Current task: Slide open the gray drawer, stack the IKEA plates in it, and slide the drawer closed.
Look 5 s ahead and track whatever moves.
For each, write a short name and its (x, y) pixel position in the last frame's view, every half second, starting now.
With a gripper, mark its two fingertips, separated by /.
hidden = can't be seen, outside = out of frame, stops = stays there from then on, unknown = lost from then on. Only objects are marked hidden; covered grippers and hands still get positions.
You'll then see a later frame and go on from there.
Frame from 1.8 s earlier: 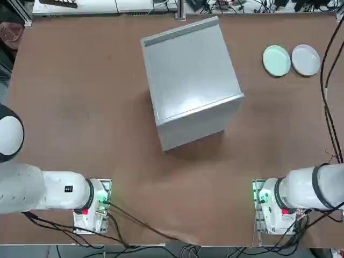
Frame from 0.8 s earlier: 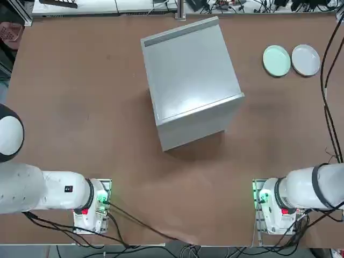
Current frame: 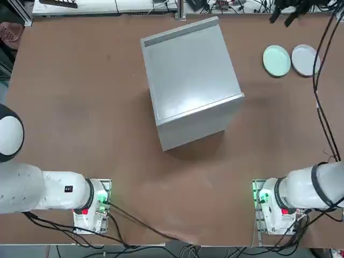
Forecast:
right gripper: (271, 22)/(286, 26) (253, 37)/(266, 40) (240, 51)/(252, 52) (236, 56)/(247, 57) (232, 59)/(243, 61) (230, 59)/(239, 62) (229, 59)/(237, 65) (229, 60)/(236, 67) (233, 60)/(240, 66) (247, 58)/(252, 63) (258, 55)/(262, 60)

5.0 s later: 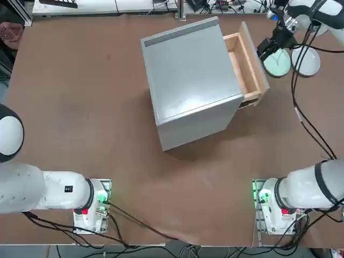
gray-fronted wooden drawer: (235, 70) (242, 67) (247, 66) stops
mint green plate: (277, 61) (277, 61) (277, 61) (277, 61) (277, 61) (277, 61) (277, 61) (277, 61) (277, 61) (280, 54) (287, 41)
right gripper: (258, 55)/(262, 60) (266, 54)/(270, 59) (271, 51)/(281, 50) (282, 47)/(293, 48) (290, 47)/(303, 51) (290, 58)/(301, 64) (287, 64)/(297, 70) (284, 67)/(294, 74) (283, 69)/(291, 75) (288, 63)/(295, 68) (298, 48)/(303, 51)

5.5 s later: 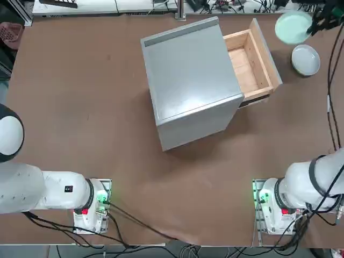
mint green plate: (294, 27) (285, 22) (274, 23) (258, 44) (243, 60) (235, 71) (232, 79) (230, 80) stops
right gripper: (308, 32)/(312, 35) (300, 26)/(304, 28) (290, 25)/(294, 28) (273, 42)/(278, 44) (258, 55)/(263, 55) (249, 58)/(257, 57) (264, 50)/(277, 48) (297, 36)/(315, 35) (313, 41)/(330, 43) (321, 52)/(336, 59) (319, 60)/(331, 69)

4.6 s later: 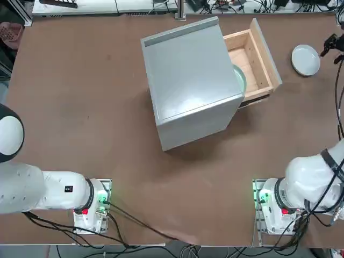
white plate: (306, 60) (306, 60) (306, 60) (306, 60) (306, 60) (307, 61) (313, 53) (312, 44) (299, 43) (287, 41) (269, 46)
right gripper: (322, 55)/(335, 63) (318, 62)/(329, 71) (316, 66)/(325, 75) (315, 67)/(323, 76) (314, 69)/(321, 77) (315, 70)/(319, 75) (323, 61)/(327, 64) (326, 48)/(329, 51) (314, 41)/(317, 43) (302, 34)/(305, 36) (284, 37)/(288, 38)

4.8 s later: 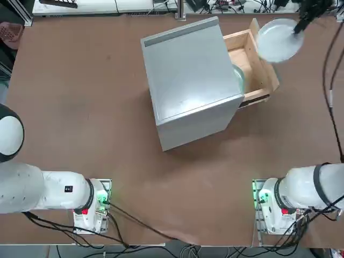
gray-fronted wooden drawer: (247, 66) (247, 66) (247, 66) (247, 66) (247, 66) (247, 66) (247, 66) (247, 66) (244, 67) (234, 70) (220, 74)
white plate: (280, 40) (257, 52) (241, 60) (231, 66) (227, 72) (228, 76) (230, 80) (230, 80) (230, 80) hidden hidden
right gripper: (296, 31)/(299, 32) (272, 43)/(276, 44) (255, 53)/(260, 53) (245, 60)/(250, 61) (251, 58)/(258, 58) (270, 48)/(279, 47) (289, 38)/(299, 37) (281, 51)/(285, 51) (270, 57)/(274, 58) (257, 56)/(261, 59) (243, 62)/(247, 64)

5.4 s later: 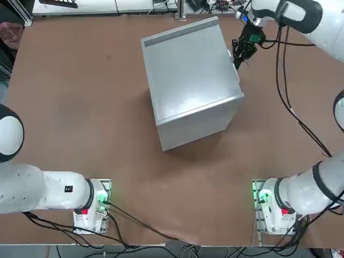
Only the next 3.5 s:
right gripper: (234, 66)/(237, 69) (231, 66)/(234, 70) (231, 65)/(233, 68) (231, 64)/(233, 68) (239, 53)/(243, 54) (260, 34)/(264, 35) (274, 23)/(282, 23) (277, 15)/(296, 15)

